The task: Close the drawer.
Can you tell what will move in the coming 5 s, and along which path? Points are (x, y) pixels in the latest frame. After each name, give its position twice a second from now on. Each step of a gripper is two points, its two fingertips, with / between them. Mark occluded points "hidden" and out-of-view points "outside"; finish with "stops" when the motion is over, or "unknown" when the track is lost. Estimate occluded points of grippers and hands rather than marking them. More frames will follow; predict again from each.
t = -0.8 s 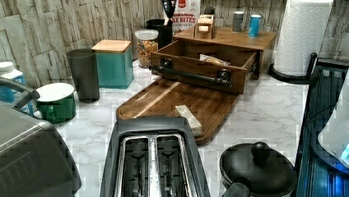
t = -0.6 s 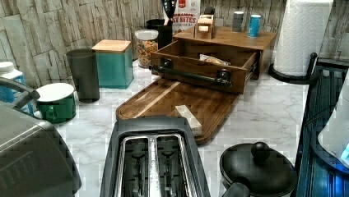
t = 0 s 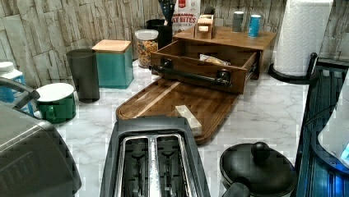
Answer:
wooden drawer with black handle: (206, 65) (206, 65) (206, 65) (206, 65) (206, 64) (207, 64) (209, 61) (213, 58) (219, 54) (222, 52) (222, 52)
black robot gripper: (166, 21)/(168, 21) (162, 43)/(165, 43) (163, 65)/(166, 66) (170, 76)/(173, 76) (175, 82)/(178, 82) (177, 81)/(181, 82) (182, 79)/(185, 79) (188, 75)/(191, 76) (195, 69)/(199, 70) (199, 67)/(202, 67) (199, 66)/(202, 67)

